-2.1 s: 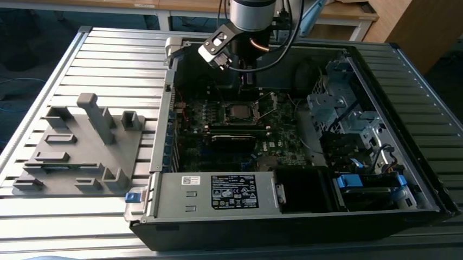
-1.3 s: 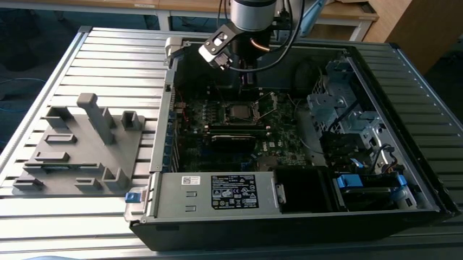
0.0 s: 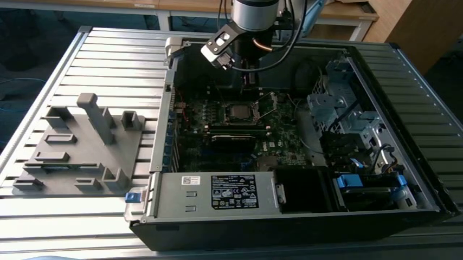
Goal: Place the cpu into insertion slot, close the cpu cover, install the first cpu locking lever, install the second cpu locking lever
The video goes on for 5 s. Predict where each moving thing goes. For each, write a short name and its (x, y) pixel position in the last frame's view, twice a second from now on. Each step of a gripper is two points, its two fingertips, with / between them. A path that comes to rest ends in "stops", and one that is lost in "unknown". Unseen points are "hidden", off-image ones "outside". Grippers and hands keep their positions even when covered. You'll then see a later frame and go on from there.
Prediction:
gripper: (248, 97)/(248, 96) (249, 97)/(249, 96) (249, 97)/(249, 96) (252, 97)/(252, 97) (252, 97)/(252, 97) (252, 97)/(252, 97) (253, 97)/(253, 97) (253, 97)/(253, 97) (254, 97)/(254, 97) (256, 97)/(256, 97) (259, 97)/(259, 97)

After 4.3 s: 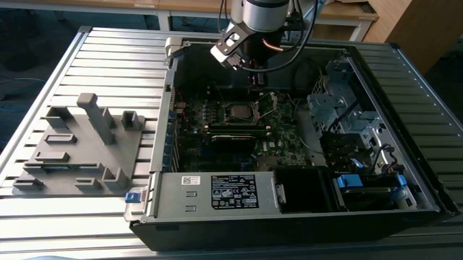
gripper: (255, 97)/(255, 97) (257, 97)/(257, 97) (260, 97)/(260, 97) (263, 97)/(263, 97) (266, 97)/(266, 97) (269, 97)/(269, 96) (272, 97)/(272, 96) (275, 97)/(275, 97) (277, 97)/(277, 97) stops

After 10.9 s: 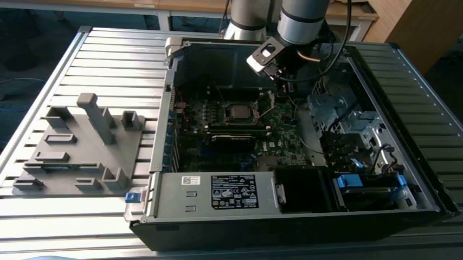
metal cpu socket cover: (265, 105) (263, 104) (261, 103) (259, 103) (257, 103) (254, 104) (250, 107) (245, 110) (241, 112) stops
gripper: (279, 102)/(279, 102) (275, 102)/(275, 102) (271, 102)/(271, 102) (268, 102)/(268, 102) (266, 102)/(266, 102) (264, 102)/(264, 102) stops

